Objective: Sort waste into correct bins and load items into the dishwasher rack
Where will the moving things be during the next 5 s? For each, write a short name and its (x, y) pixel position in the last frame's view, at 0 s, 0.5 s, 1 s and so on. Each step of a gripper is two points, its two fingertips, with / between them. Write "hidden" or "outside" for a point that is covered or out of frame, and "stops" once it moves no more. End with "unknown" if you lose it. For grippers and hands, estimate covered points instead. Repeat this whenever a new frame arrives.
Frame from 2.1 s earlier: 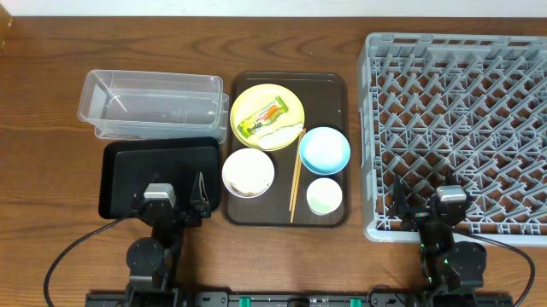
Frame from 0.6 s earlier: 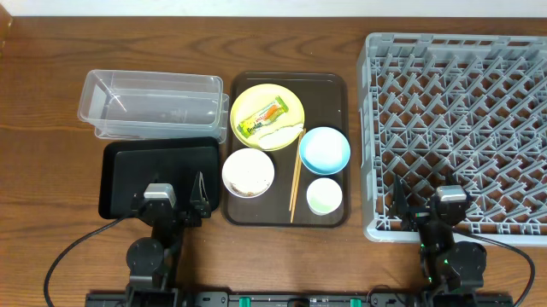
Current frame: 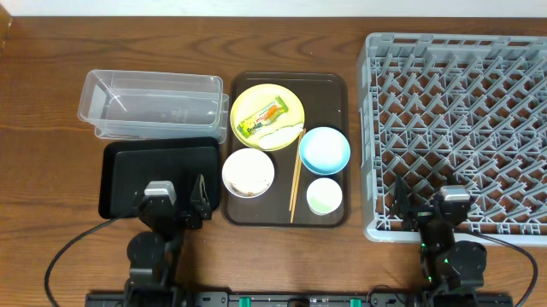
robot's left gripper: (157, 178)/(198, 177) (157, 171)/(198, 168) (157, 162)/(199, 158) (191, 107)/(230, 114) (264, 111)/(291, 132) (270, 123)/(292, 141) (270, 129)/(285, 141) (270, 129)/(285, 141) (271, 113)/(289, 127) (267, 124)/(284, 137) (270, 133)/(279, 139)
robot's right gripper: (399, 176)/(445, 174) (407, 166)/(454, 168) (403, 152)/(449, 154) stops

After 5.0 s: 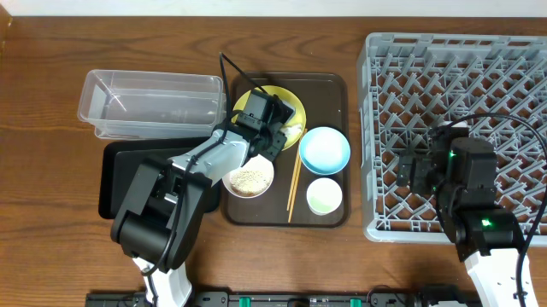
crumpled white napkin: (283, 133) hidden hidden hidden hidden (190, 107) stops
green and yellow snack wrapper: hidden hidden (264, 119) (264, 119) (264, 119) (264, 119) (263, 118) (263, 101) (229, 102) (184, 109) (174, 111)
robot's left gripper: (270, 133)/(279, 139) (273, 113)/(278, 116) (190, 86)/(196, 85) (172, 95)/(190, 86) (240, 92)/(266, 107) (254, 108)/(277, 126) (255, 119)/(272, 131) (263, 117)/(264, 117) (198, 82)/(199, 82) (164, 105)/(179, 90) (178, 111)/(206, 98)

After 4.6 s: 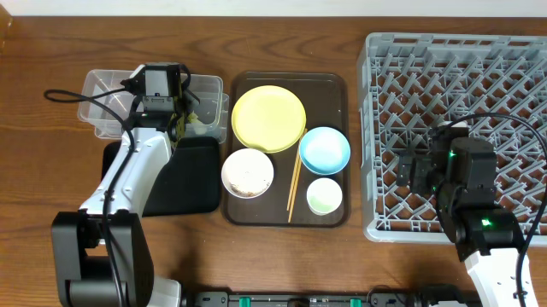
white bowl: (248, 173) (248, 173) (248, 173) (248, 173) (248, 174) (247, 175) (229, 166) (200, 160) (195, 161) (189, 157) (189, 155)
rice: (249, 182) (249, 182) (249, 182) (249, 182) (248, 182) (248, 183) (229, 175) (196, 170) (187, 177) (181, 185) (183, 184)
robot's left gripper: (163, 106)/(180, 90) (191, 125)/(225, 115) (243, 156)/(275, 157) (267, 171)/(289, 172) (274, 174)/(284, 175) (274, 178)/(275, 178) (259, 159)/(260, 159) (213, 148)/(213, 147) (193, 148)/(193, 147) (178, 140)/(178, 139) (177, 137)/(177, 137)

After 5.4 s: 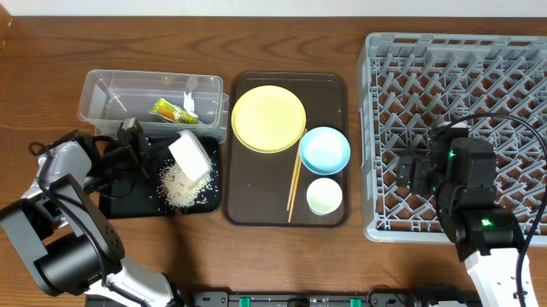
white bowl: (190, 156) (185, 148) (186, 152) (187, 157) (207, 160) (247, 163) (259, 171) (261, 171) hidden hidden (261, 171)
pale green cup: (324, 196) (324, 196) (324, 196) (324, 196) (324, 196) (324, 196) (324, 196) (324, 196) (321, 196) (317, 195) (304, 163)
robot's left gripper: (177, 137)/(176, 136) (175, 134)/(174, 133) (175, 135)/(175, 134) (188, 141)/(188, 140) (214, 146)/(215, 146) (270, 161)/(271, 161) (284, 174)/(287, 175) (278, 164)/(294, 171) (298, 170)/(315, 179) (307, 188)/(310, 190) (298, 167)/(299, 167)

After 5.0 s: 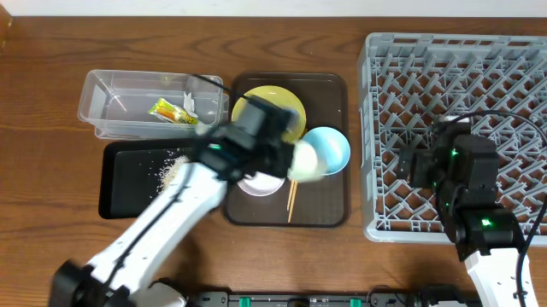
pale green cup: (303, 161) (298, 123) (322, 130) (327, 126) (330, 130) (330, 129) (338, 130) (346, 130) (355, 131) (415, 136) (446, 153)
robot's left gripper: (295, 161)/(296, 161) (288, 119)/(289, 119) (311, 135)/(311, 135) (318, 132)/(318, 132) (322, 137)/(322, 137) (322, 139)/(322, 138) (322, 137)/(322, 136) (320, 132)/(325, 127) (282, 136)/(295, 134) (246, 134)/(263, 133) (243, 135)/(262, 134)
robot's right gripper: (402, 148)/(449, 149) (360, 153)/(396, 143) (336, 157)/(357, 131) (326, 157)/(342, 123) (322, 152)/(336, 117) (324, 148)/(334, 119) (324, 145)/(334, 120) (325, 149)/(334, 127) (349, 145)/(365, 132) (405, 143)/(430, 140) (441, 157)/(469, 163)

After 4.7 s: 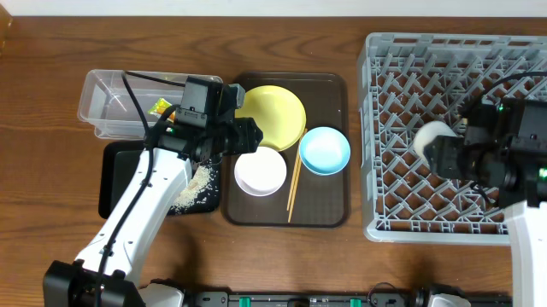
pale green cup: (436, 142) (453, 161) (447, 161) (446, 164) (445, 166) (444, 167) hidden hidden hidden hidden (444, 167)
light blue bowl: (325, 151) (325, 151) (325, 151) (325, 151) (325, 151) (325, 151) (325, 151) (323, 153) (323, 149) (342, 114) (392, 43)
pair of wooden chopsticks: (296, 175) (296, 175) (296, 175) (296, 175) (296, 175) (296, 175) (296, 175) (294, 173) (291, 170) (288, 167) (288, 166)
robot's left gripper: (245, 135)/(262, 134) (243, 135)/(262, 134) (243, 136)/(262, 135) (241, 138)/(261, 137) (226, 149)/(246, 148) (192, 153)/(213, 149) (182, 152)/(207, 146) stops
robot's right gripper: (426, 149)/(453, 152) (444, 160)/(470, 167) (438, 159)/(464, 166) (433, 154)/(468, 164) (430, 139)/(462, 147) (356, 103)/(383, 92) (318, 129)/(340, 116) (321, 144)/(341, 133) (334, 142)/(334, 142) (363, 102)/(363, 102) (430, 34)/(430, 34)

